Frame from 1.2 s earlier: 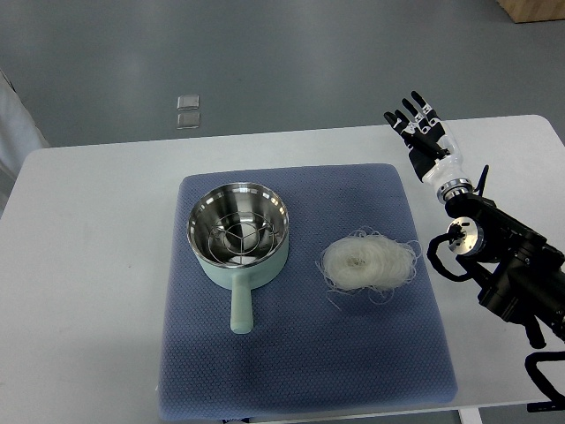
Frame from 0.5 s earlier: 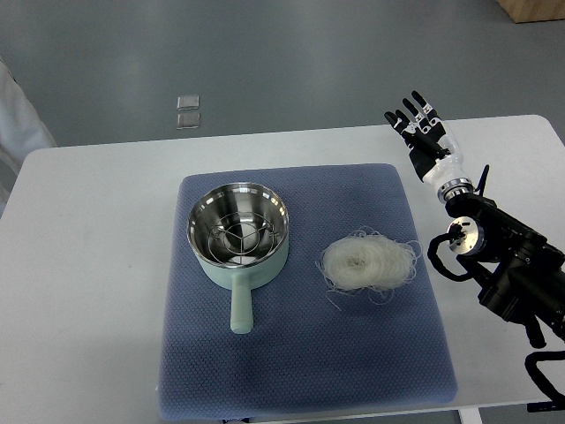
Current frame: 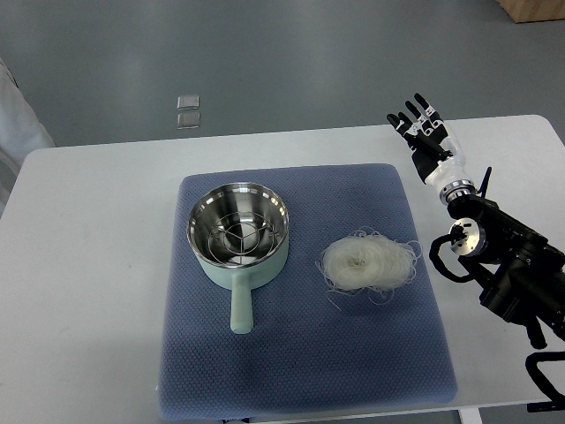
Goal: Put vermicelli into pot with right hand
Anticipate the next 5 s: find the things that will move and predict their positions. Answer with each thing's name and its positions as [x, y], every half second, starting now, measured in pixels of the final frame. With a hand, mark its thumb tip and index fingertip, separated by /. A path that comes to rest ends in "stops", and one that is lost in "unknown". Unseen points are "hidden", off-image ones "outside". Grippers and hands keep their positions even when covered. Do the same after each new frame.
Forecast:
white vermicelli bundle: [368, 263] [368, 263] [368, 263] [368, 263] [368, 263] [368, 261] [367, 260] [366, 258] [355, 197] [289, 190] [236, 198]
white and black robot hand: [388, 116]/[417, 95] [388, 114]/[416, 91] [371, 167]/[372, 104] [396, 233]/[351, 175] [401, 276]/[338, 236] [392, 273]/[339, 239] [383, 270]/[339, 241] [373, 268]/[340, 244] [358, 204]/[330, 177] [291, 196]/[263, 166] [240, 205]/[210, 174]

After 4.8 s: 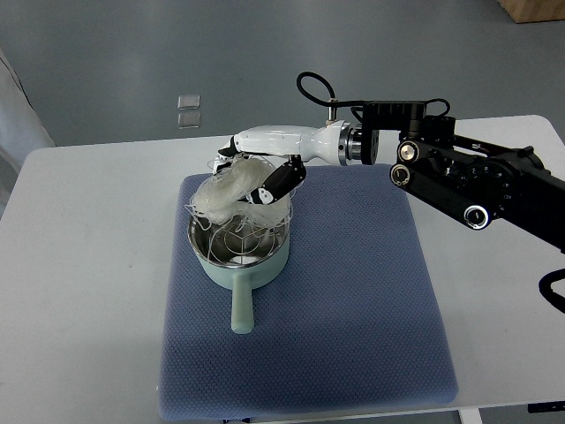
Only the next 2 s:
white vermicelli bundle: [241, 194] [229, 205] [232, 228] [233, 232] [233, 232]
white and black robot hand: [243, 200]/[215, 168] [235, 212]/[203, 183] [245, 215]/[200, 165] [286, 135]/[283, 73] [337, 130]/[360, 99]

